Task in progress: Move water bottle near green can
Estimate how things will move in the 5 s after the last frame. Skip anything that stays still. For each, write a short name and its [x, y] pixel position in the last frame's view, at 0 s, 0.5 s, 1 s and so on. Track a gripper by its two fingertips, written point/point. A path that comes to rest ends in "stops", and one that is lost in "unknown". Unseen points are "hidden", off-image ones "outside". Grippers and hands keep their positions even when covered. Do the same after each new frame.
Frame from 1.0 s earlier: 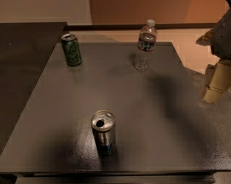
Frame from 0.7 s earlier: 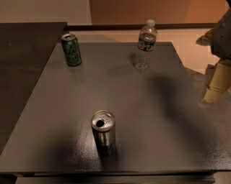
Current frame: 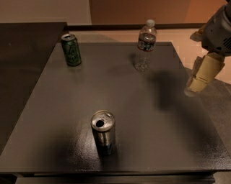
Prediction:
clear plastic water bottle: [146, 47] [146, 47] [146, 47] [146, 47] [146, 47] [146, 46] [146, 46] [142, 44] [130, 38] [114, 36] [99, 36]
robot gripper: [189, 93]/[191, 37] [175, 81]/[184, 33] [164, 69]/[180, 28] [153, 61]/[173, 26] [144, 55]/[166, 25] [141, 49]/[156, 30] [139, 44]/[146, 36] [134, 41]/[141, 34] [123, 34]/[129, 28] [105, 33]/[112, 26] [90, 33]/[97, 26]

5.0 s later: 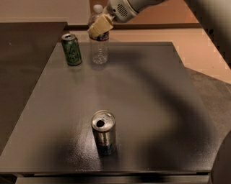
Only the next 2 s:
clear plastic water bottle: [99, 36] [92, 39] [89, 41] [87, 44] [86, 47]
robot gripper: [90, 33]/[97, 26] [82, 37]/[90, 29] [79, 40]/[86, 33] [77, 43]/[85, 35] [76, 46]/[83, 38]

